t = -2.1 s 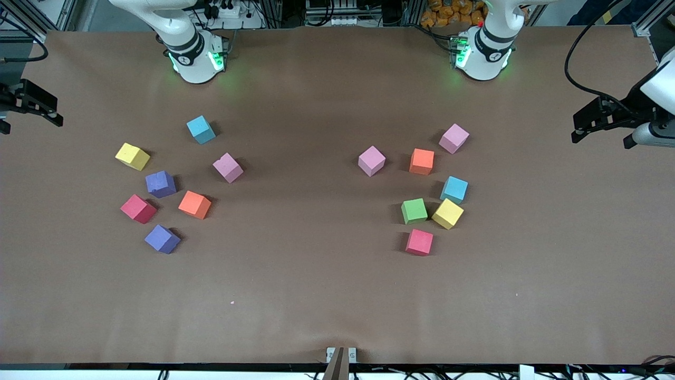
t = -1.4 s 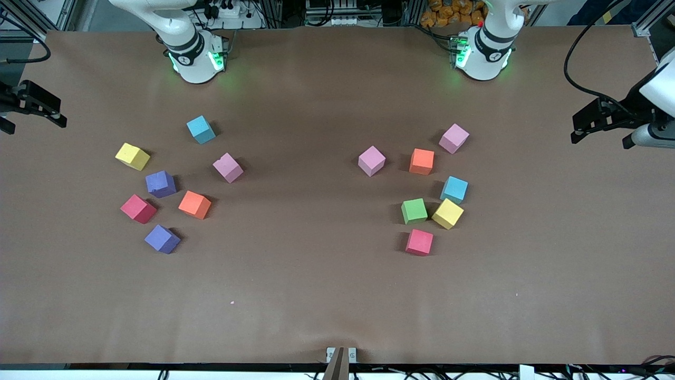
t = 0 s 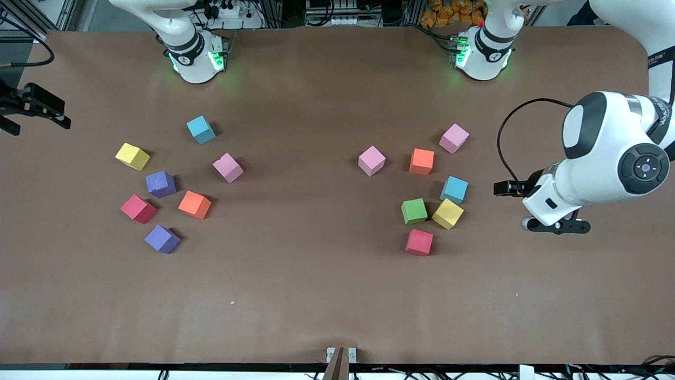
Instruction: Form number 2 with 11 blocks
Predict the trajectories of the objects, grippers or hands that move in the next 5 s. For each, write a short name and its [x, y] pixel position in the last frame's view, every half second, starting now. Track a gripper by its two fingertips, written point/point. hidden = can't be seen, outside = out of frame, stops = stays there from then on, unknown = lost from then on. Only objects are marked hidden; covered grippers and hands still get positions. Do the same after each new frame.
light blue cube: [455, 190] [455, 190] hidden hidden hidden hidden hidden hidden hidden [333, 136] [316, 132]
robot's left gripper: [498, 193]/[533, 194] [470, 197]/[502, 198] [452, 190]/[483, 193] [445, 184]/[473, 191] [438, 185]/[464, 192] [440, 188]/[458, 193] [443, 186]/[461, 189] [404, 163]/[423, 163] [351, 136]/[368, 136] [321, 132]/[337, 131] [310, 133]/[325, 133]
robot's right gripper: [22, 131]/[69, 125] [38, 135]/[83, 128] [73, 152]/[115, 144] [115, 172]/[153, 163] [156, 181]/[189, 171] [186, 183]/[215, 173] [200, 180]/[227, 167] [216, 175]/[239, 159] stops

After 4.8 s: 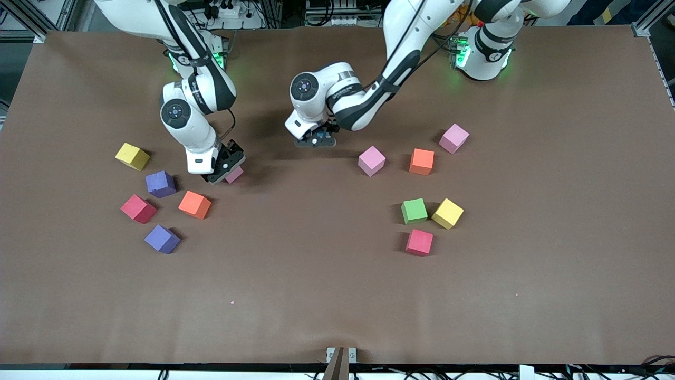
pink cube: [229, 168] [229, 168] [224, 167] [216, 161] [208, 156] [204, 157] [204, 157] [210, 156] [235, 146] [248, 139] [260, 132]
robot's left gripper: [313, 133]/[329, 133] [306, 134]/[321, 134] [303, 127]/[318, 127] [303, 126]/[320, 127] [293, 129]/[318, 129] [308, 155]/[336, 149] [353, 187]/[378, 171] [364, 188]/[388, 171] [366, 186]/[387, 169] [364, 179]/[381, 158] [364, 173]/[381, 153]
robot's right gripper: [217, 178]/[237, 161] [221, 176]/[234, 165] [218, 173]/[231, 162] [211, 165]/[225, 153] [200, 161]/[214, 149] [195, 162]/[209, 150] [194, 163]/[209, 150] [199, 162]/[213, 149] [226, 149]/[242, 139] [244, 143]/[256, 129] [258, 135]/[265, 118]

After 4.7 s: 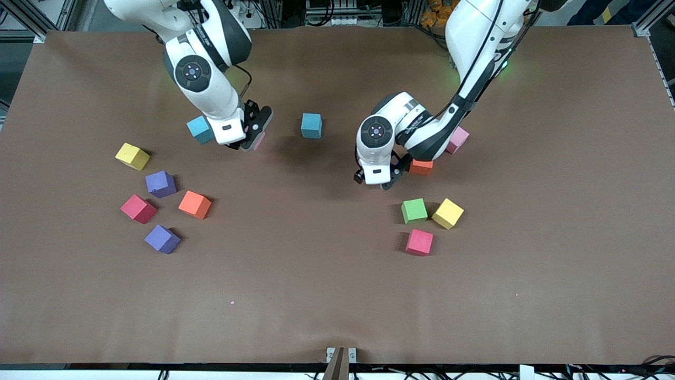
pink cube: [253, 136] [265, 129] [277, 122] [285, 123] [291, 124] stops
robot's right gripper: [245, 143]/[255, 127] [268, 127]/[273, 111] [276, 129]/[278, 114] [281, 132]/[283, 117] [288, 132]/[291, 117] stops

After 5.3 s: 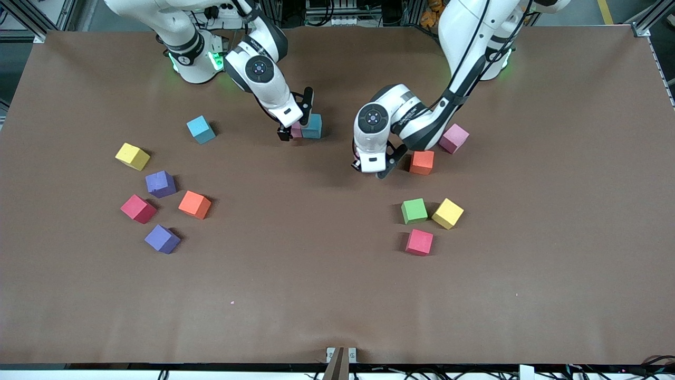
pink cube: hidden [371, 160] [368, 157] [361, 151] [346, 141] [332, 131] stops
robot's left gripper: [362, 166]/[373, 153] [369, 169]/[376, 155] [367, 166]/[370, 150] [364, 161]/[365, 145] [345, 145]/[345, 129] [333, 139]/[334, 125] [330, 138]/[332, 124] [331, 139]/[332, 124] [330, 139]/[331, 124] stops
robot's right gripper: [289, 137]/[293, 113] [284, 133]/[288, 109] [267, 140]/[274, 115] [224, 164]/[239, 140] [182, 192]/[201, 169] [182, 209]/[200, 186] [174, 218]/[190, 194] [178, 222]/[194, 198] [176, 221]/[190, 196] [184, 224]/[197, 198] [188, 223]/[201, 198]

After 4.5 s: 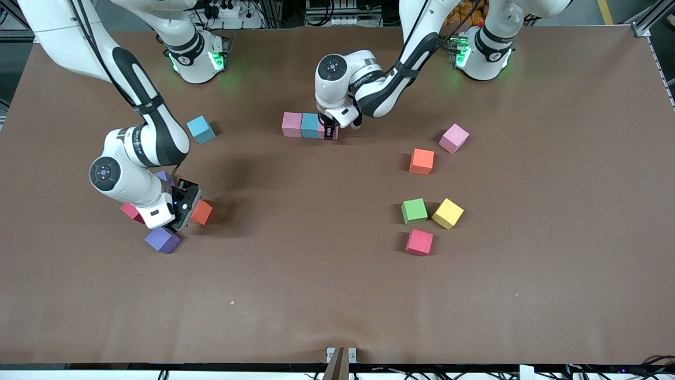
orange cube: [197, 210] [197, 210] [196, 209] [198, 209] [227, 201] [272, 184] [306, 160] [320, 148] hidden hidden hidden
robot's left gripper: [328, 136]/[329, 122] [329, 138]/[329, 119] [328, 136]/[329, 113] [332, 132]/[333, 108] [369, 175]/[369, 148] [409, 212]/[403, 183] [415, 234]/[409, 206] [417, 235]/[410, 207] [419, 225]/[412, 197] [415, 219]/[407, 192] [415, 220]/[408, 193]
robot's right gripper: [184, 224]/[197, 198] [188, 223]/[201, 198] [191, 222]/[202, 199] [192, 218]/[200, 201] [220, 210]/[230, 194] [264, 189]/[278, 177] [297, 162]/[315, 157] [311, 149]/[328, 146] [315, 149]/[332, 148] stops

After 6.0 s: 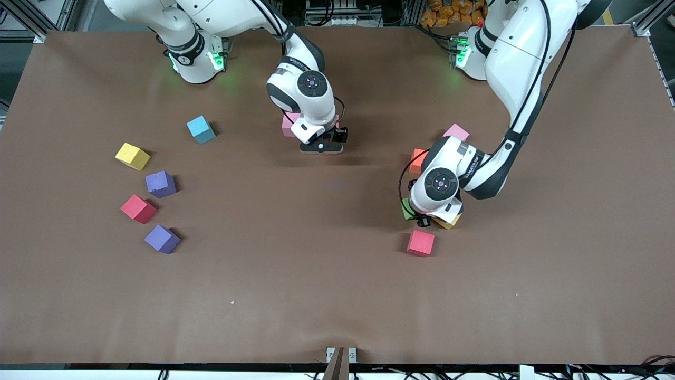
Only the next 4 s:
green cube: [415, 208] [412, 211] [407, 213] [402, 212] [403, 213] [395, 210] [368, 196] hidden hidden
robot's left gripper: [417, 217]/[412, 200] [416, 220]/[413, 203] [406, 223]/[406, 205] [401, 222]/[403, 205] [404, 223]/[406, 206] [393, 218]/[398, 202] [360, 198]/[372, 186] [342, 184]/[359, 180] [328, 175]/[345, 175]
robot's right gripper: [319, 145]/[336, 145] [319, 145]/[336, 145] [317, 145]/[337, 145] [314, 144]/[340, 145] [305, 148]/[333, 150] [256, 168]/[287, 167] [192, 199]/[224, 193] [167, 219]/[199, 208] [156, 229]/[187, 214]

